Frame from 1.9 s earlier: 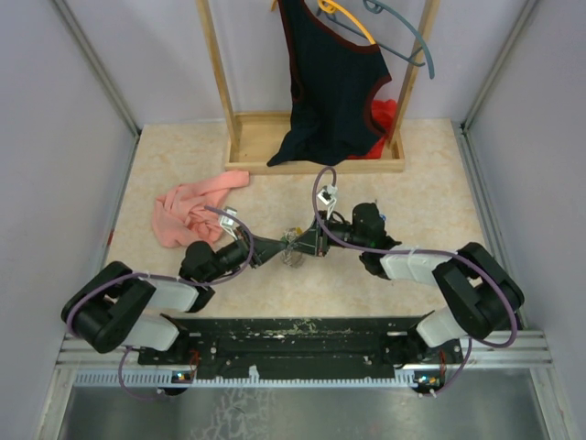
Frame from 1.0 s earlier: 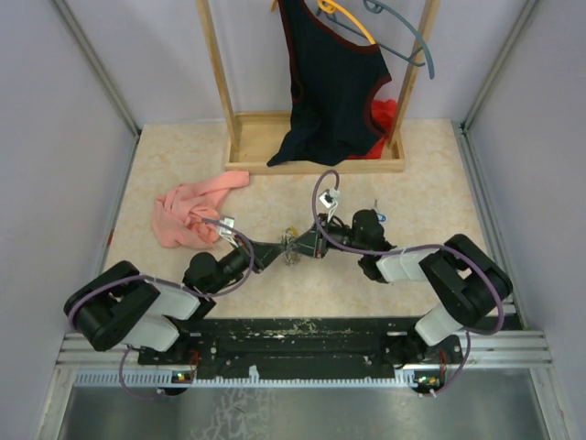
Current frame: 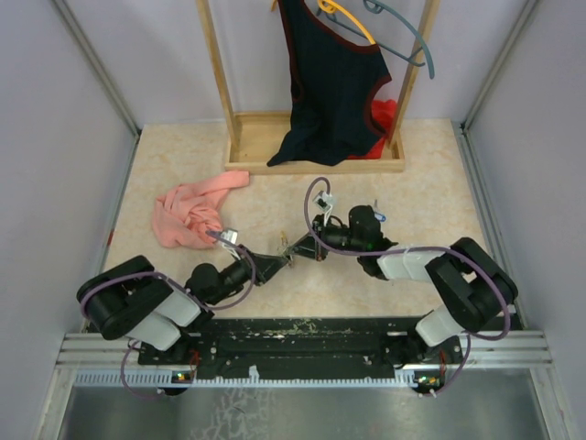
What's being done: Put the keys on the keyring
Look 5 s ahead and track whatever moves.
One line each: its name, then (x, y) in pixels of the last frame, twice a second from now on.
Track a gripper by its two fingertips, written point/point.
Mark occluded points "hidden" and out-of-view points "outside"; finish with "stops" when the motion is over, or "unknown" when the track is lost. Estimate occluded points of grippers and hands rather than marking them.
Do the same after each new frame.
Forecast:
robot's left gripper: (285, 257)/(287, 258) (284, 254)/(286, 255) (270, 252)/(277, 253) (263, 265)/(268, 266) (268, 269)/(271, 269) (270, 272)/(273, 272) (269, 268)/(274, 269) (267, 262)/(276, 262) (274, 263)/(281, 263) stops
robot's right gripper: (288, 249)/(289, 249) (296, 256)/(296, 255) (299, 259)/(302, 255) (285, 269)/(288, 268) (283, 276)/(286, 275) (282, 274)/(287, 274) (295, 265)/(296, 265) (304, 255)/(305, 255) (315, 256)/(319, 254) (307, 262)/(309, 260) (309, 268)/(311, 266)

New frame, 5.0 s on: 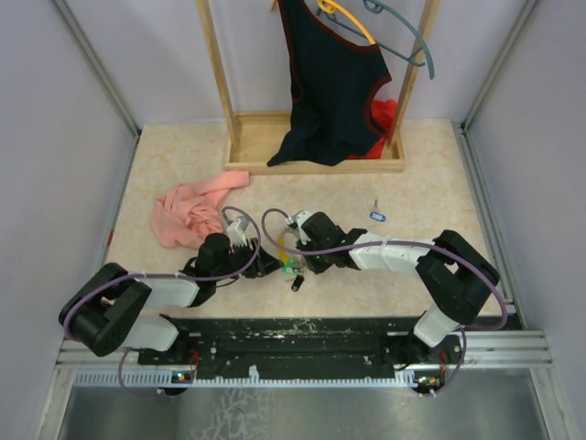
robot's left gripper: (275, 263)/(283, 263) (275, 264)/(283, 264) (276, 264)/(283, 264) (276, 264)/(283, 264) (276, 265)/(283, 265) (277, 267)/(284, 267) (278, 266)/(284, 266) (275, 244)/(282, 249) (276, 226)/(283, 232) (285, 236)/(290, 242) (282, 252)/(287, 259)
robot's right gripper: (309, 267)/(311, 265) (309, 258)/(314, 255) (306, 259)/(311, 256) (306, 256)/(310, 253) (306, 262)/(310, 259) (306, 261)/(309, 259) (304, 260)/(304, 260) (305, 243)/(305, 242) (298, 237)/(298, 237) stops

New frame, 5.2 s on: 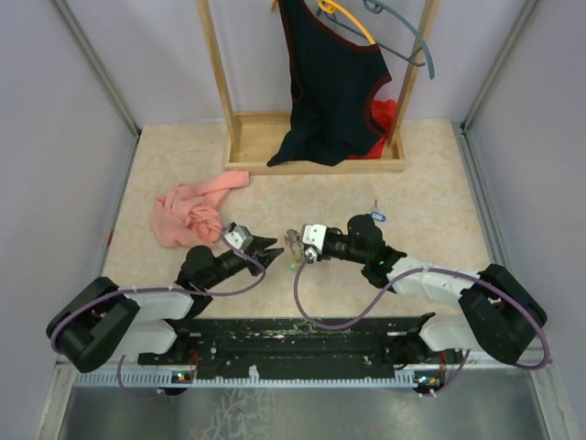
key with blue tag: (377, 212) (377, 212) (377, 212) (377, 212) (377, 212) (377, 212) (377, 212) (377, 212) (377, 212) (364, 223) (336, 248)
robot's left gripper: (278, 240)/(284, 248) (286, 245)/(289, 251) (290, 237)/(293, 244) (292, 238)/(294, 244) (292, 242)/(293, 246) (293, 244)/(293, 244) (290, 241)/(290, 241) (285, 236)/(285, 236) stops
robot's right gripper: (297, 237)/(297, 236) (296, 239)/(296, 238) (294, 241)/(295, 240) (295, 242)/(295, 241) (294, 243)/(294, 242) (294, 245)/(294, 244) (295, 235)/(302, 219) (319, 210)/(350, 196) (374, 199)/(391, 202) (376, 209)/(381, 211) (335, 239)/(341, 240)

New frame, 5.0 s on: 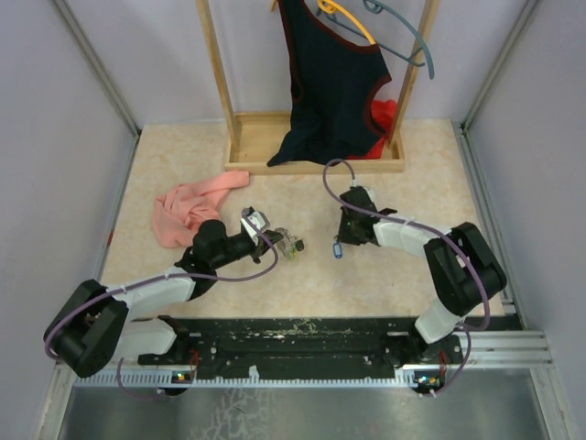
metal keyring with yellow handle and attached keys: (288, 243) (280, 238) (262, 227) (260, 226) (262, 227) (263, 227) (263, 227) (265, 229) (270, 236) (278, 250) (286, 259)
key with blue tag: (338, 247) (324, 256) (324, 256) (324, 256) (324, 256) (324, 256) (325, 256) (327, 255) (329, 250) (324, 244) (314, 245)
robot's left gripper: (282, 235)/(282, 235) (278, 232)/(278, 232) (254, 219)/(254, 219) (249, 218)/(249, 218) (252, 220)/(252, 220) (254, 221)/(254, 221) (255, 221)/(255, 221) (256, 221)/(256, 221) (265, 230)/(265, 230) (276, 244)/(276, 244) (282, 250)/(282, 250)
robot's right gripper: (339, 238)/(344, 239) (330, 241)/(340, 238) (326, 252)/(331, 243) (312, 234)/(319, 229) (322, 247)/(329, 247) (324, 253)/(329, 253) (324, 253)/(328, 253) (325, 253)/(326, 253) (331, 240)/(332, 239) (321, 235)/(321, 235) (309, 238)/(309, 238)

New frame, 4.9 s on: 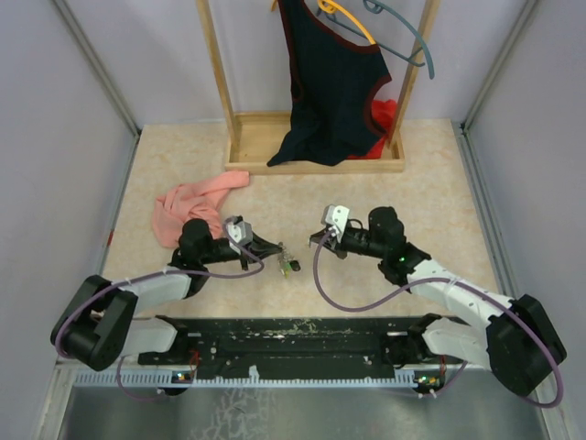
key with blue tag: (316, 244) (303, 254) (299, 256) (298, 258) (297, 259) (296, 259) stops
robot's right gripper: (309, 237)/(310, 237) (299, 250)/(299, 249) (296, 250)/(296, 249) (296, 254)/(296, 253) stops

